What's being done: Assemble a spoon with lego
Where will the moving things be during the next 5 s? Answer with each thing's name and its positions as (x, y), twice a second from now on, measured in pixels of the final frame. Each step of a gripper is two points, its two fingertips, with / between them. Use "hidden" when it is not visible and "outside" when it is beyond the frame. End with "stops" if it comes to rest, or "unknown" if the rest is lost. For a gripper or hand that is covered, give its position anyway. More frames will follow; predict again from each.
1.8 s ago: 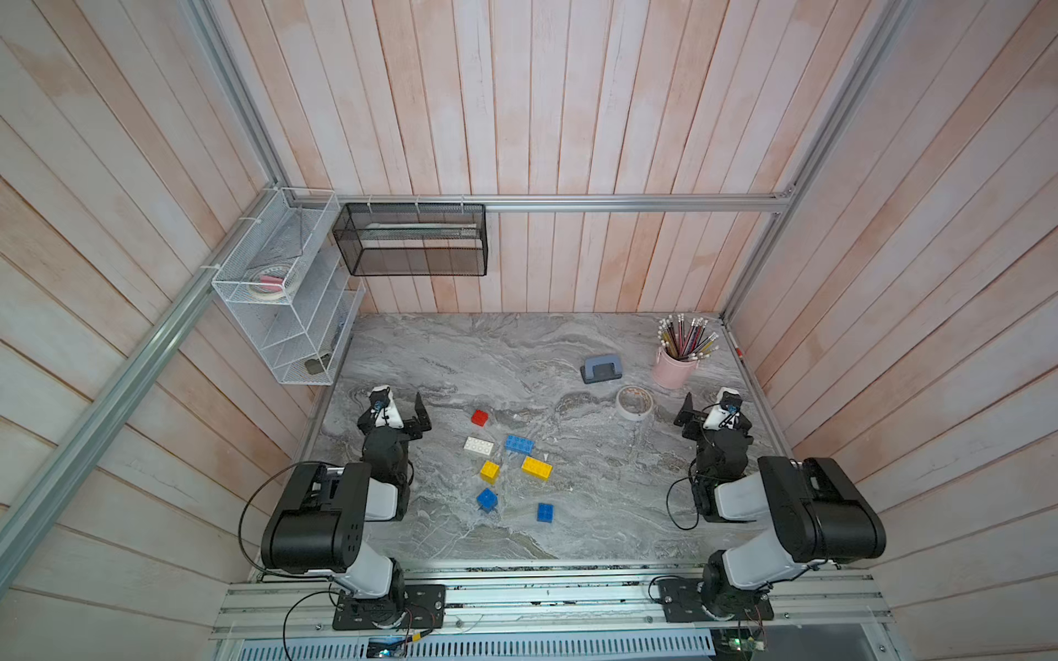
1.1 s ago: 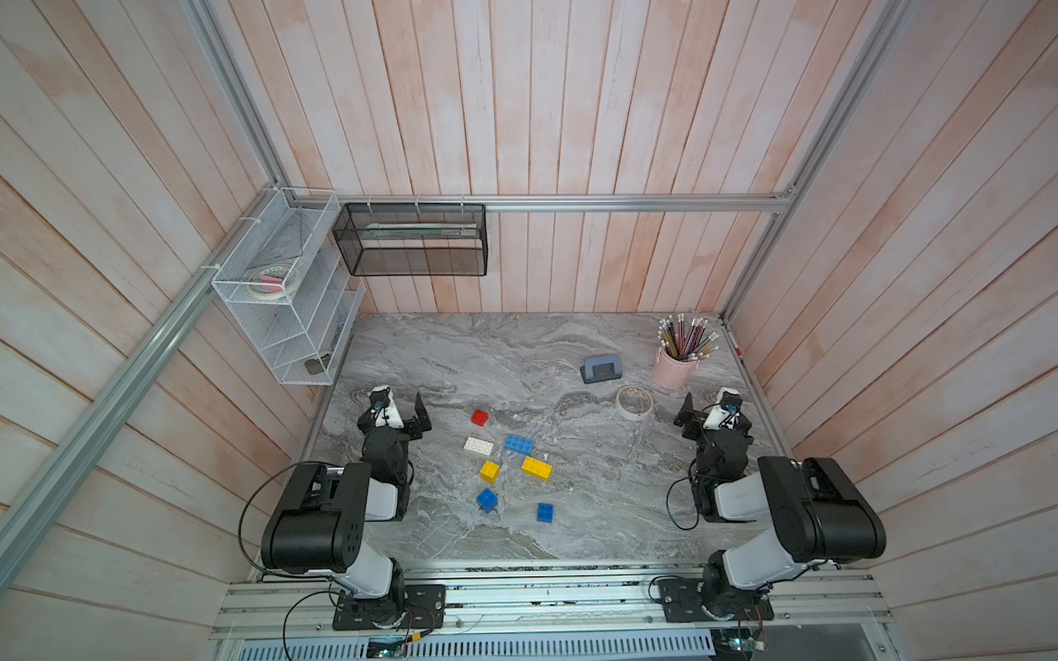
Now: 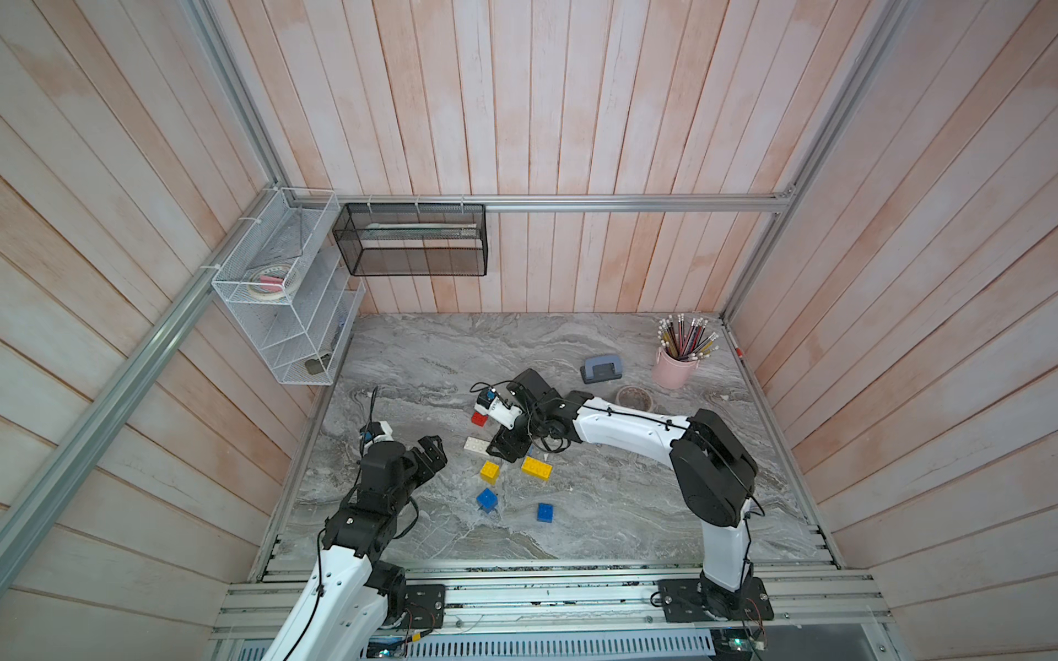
robot's right gripper: (488, 452)/(502, 430) (483, 478)/(493, 458) (485, 476)/(490, 464) (493, 473)/(500, 461) (484, 483)/(494, 474) (484, 493)/(495, 483) (480, 497)/(491, 487) (480, 497)/(491, 488) (476, 500)/(485, 489) stops

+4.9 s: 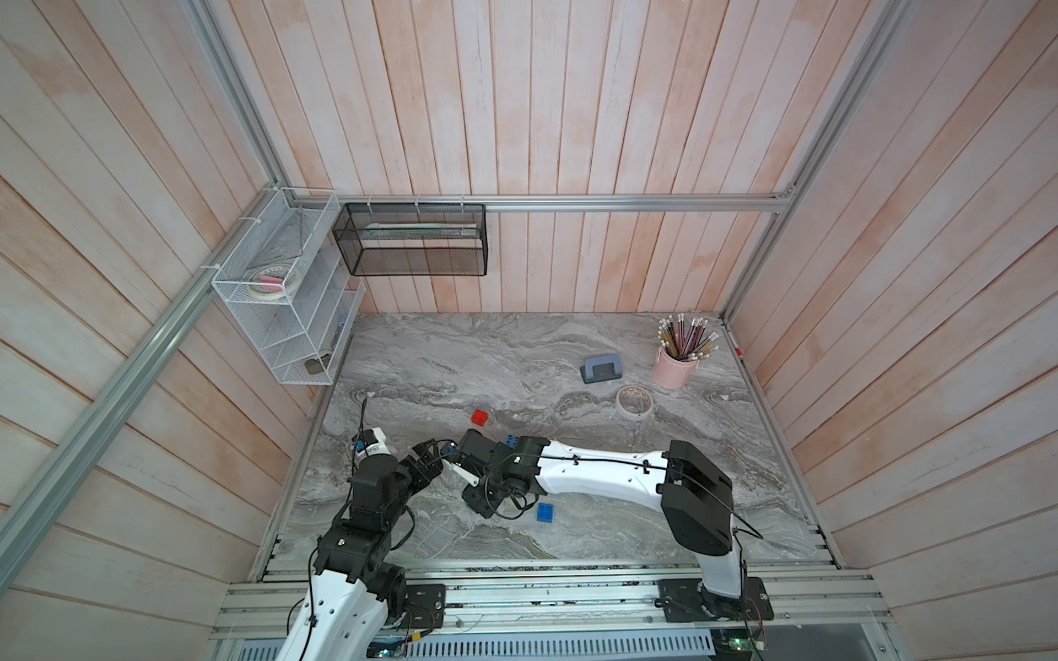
long yellow brick: hidden hidden hidden hidden hidden hidden hidden (537, 468) hidden hidden (489, 487)
robot's left gripper: (403, 465)/(435, 443) (413, 460)/(444, 439) (414, 460)/(445, 440) (417, 473)/(448, 453) (421, 474)/(451, 455) (423, 474)/(452, 455) (432, 464)/(464, 451) (438, 462)/(473, 452) (435, 467)/(471, 457) (432, 471)/(467, 459) (425, 475)/(460, 461)
robot's right gripper: (472, 504)/(481, 491) (490, 509)/(498, 497) (495, 512)/(503, 499) (493, 513)/(501, 500) (492, 510)/(501, 497) (501, 527)/(518, 502) (537, 478)/(557, 457) (536, 474)/(550, 454) (535, 472)/(543, 460) (520, 465)/(528, 453) (490, 495)/(497, 482)

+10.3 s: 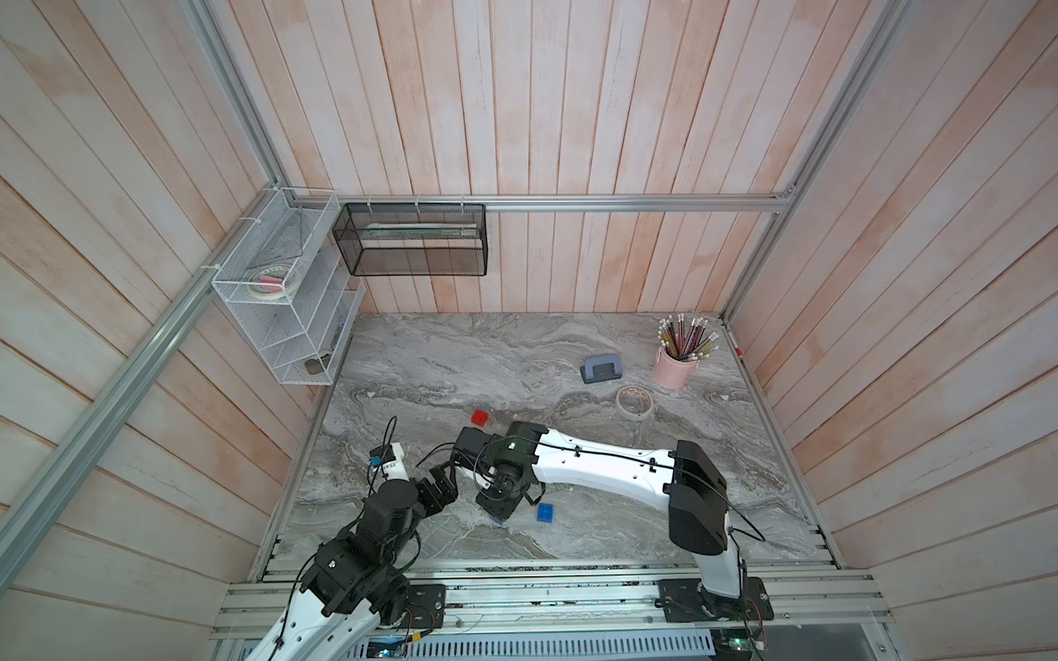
robot's left gripper: (417, 479)/(454, 464) (418, 478)/(454, 463) (420, 478)/(456, 463) (424, 463)/(461, 448) (447, 446)/(487, 439) (455, 444)/(493, 446) (461, 441)/(495, 446) (464, 442)/(492, 446) (464, 441)/(489, 446) (456, 423)/(483, 428) (484, 458)/(512, 469)
robot's right gripper: (496, 510)/(504, 498) (495, 506)/(504, 494) (491, 505)/(505, 487) (491, 483)/(518, 453) (542, 420)/(575, 402) (544, 422)/(573, 405) (541, 422)/(571, 404) (542, 424)/(570, 405) (543, 426)/(571, 407) stops

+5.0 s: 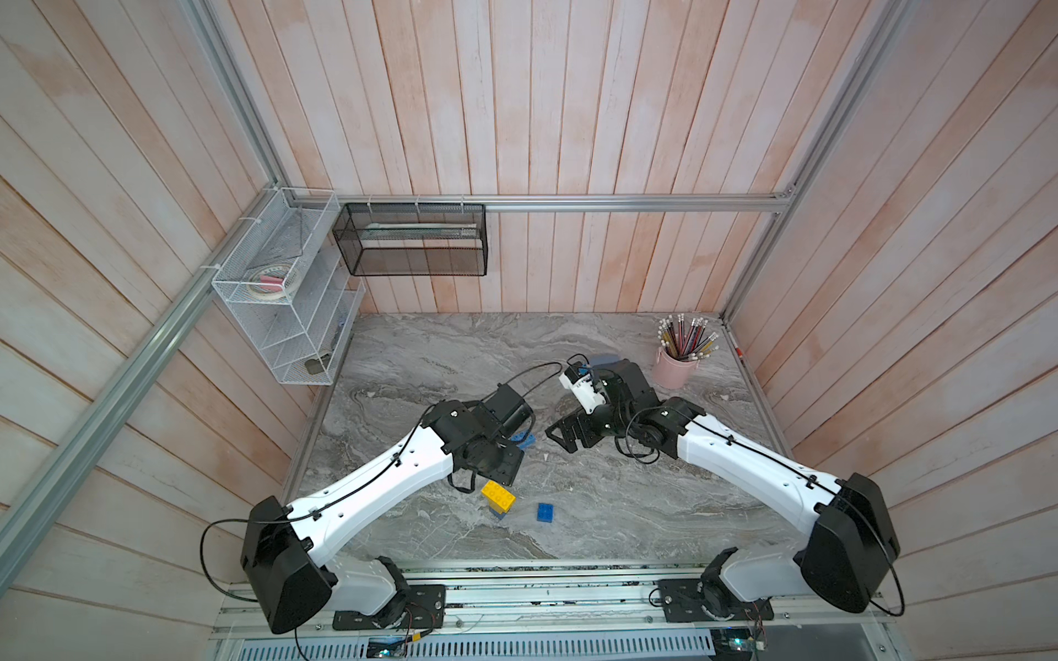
robot's left gripper: (484, 458)/(512, 469) (481, 479)/(510, 492) stops

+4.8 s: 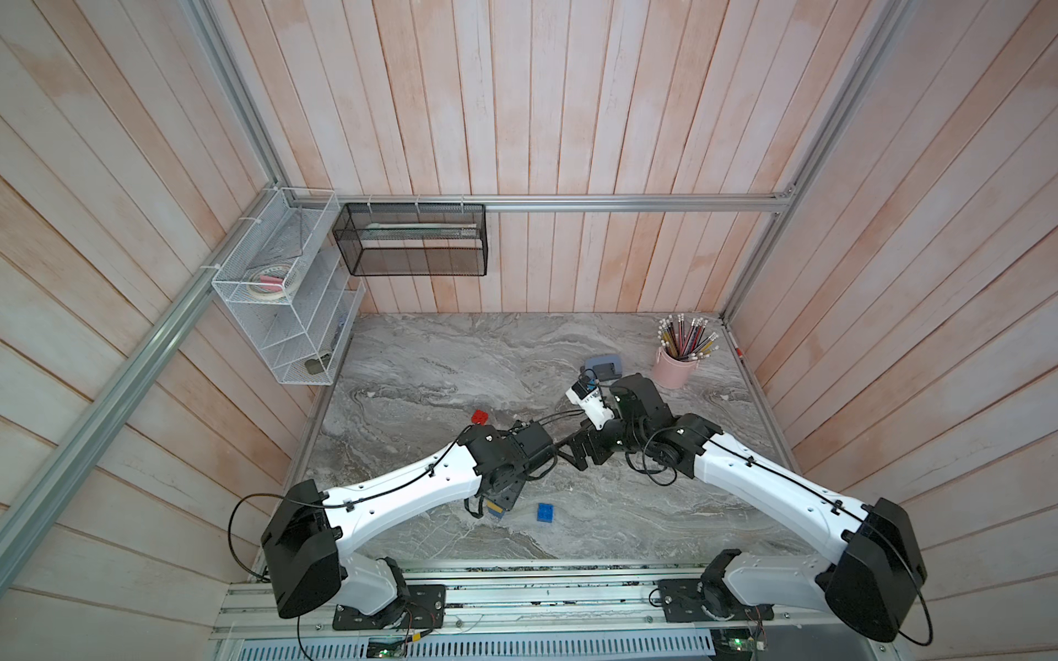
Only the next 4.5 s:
robot's left gripper: (478, 475)/(505, 491) (479, 476)/(506, 491) (482, 476)/(509, 491) (481, 473)/(508, 489) (446, 440)/(475, 445) (452, 469)/(478, 471) (452, 463)/(486, 466) (453, 467)/(481, 469) (451, 465)/(477, 467) (479, 449)/(507, 458)

